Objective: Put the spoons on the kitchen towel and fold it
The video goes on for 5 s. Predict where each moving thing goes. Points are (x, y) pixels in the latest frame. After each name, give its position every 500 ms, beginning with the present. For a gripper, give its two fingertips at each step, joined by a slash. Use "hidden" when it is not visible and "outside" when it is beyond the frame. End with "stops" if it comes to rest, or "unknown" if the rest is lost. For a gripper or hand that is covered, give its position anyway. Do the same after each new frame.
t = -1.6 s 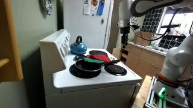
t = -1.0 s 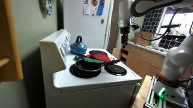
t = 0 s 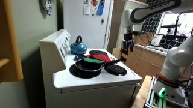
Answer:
gripper: (132, 52)/(127, 54) (131, 52)/(125, 53) (125, 55)/(118, 56) (123, 55)/(116, 56) (120, 57)/(113, 57) (118, 60)/(112, 60) (117, 60)/(112, 59) (116, 60)/(111, 60) (115, 60)/(112, 60) (114, 60)/(113, 60) (113, 60)/(113, 60)

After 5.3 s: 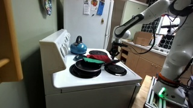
metal measuring spoons: (114, 59) (114, 56) (113, 55) (110, 54) (107, 55) (103, 57) (102, 58) stops
gripper: (113, 60)/(113, 60) (114, 56)/(113, 56) (112, 54)/(112, 54) (110, 55)/(109, 55) (105, 56)/(105, 56) (102, 58)/(102, 58) (100, 59)/(100, 59) (99, 56)/(99, 58) (102, 54)/(103, 57) (107, 57)/(109, 59) (107, 59)/(108, 61)

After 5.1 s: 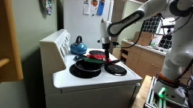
gripper: (107, 59)/(108, 62) (107, 60)/(107, 62) (107, 60)/(107, 61) (106, 58)/(106, 58) (106, 57)/(106, 57) (105, 57)/(105, 57) (103, 53)/(103, 55) (102, 49)/(101, 53) (102, 52)/(102, 55) (99, 53)/(100, 56) (99, 55)/(99, 56)

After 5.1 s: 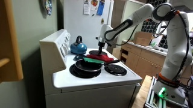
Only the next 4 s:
gripper: (99, 55)/(99, 56) (99, 56)/(99, 56) (100, 54)/(100, 55) (101, 54)/(101, 54) (101, 55)/(101, 55) (102, 56)/(102, 56) (102, 57)/(100, 58) (103, 56)/(100, 58) (103, 52)/(101, 55)

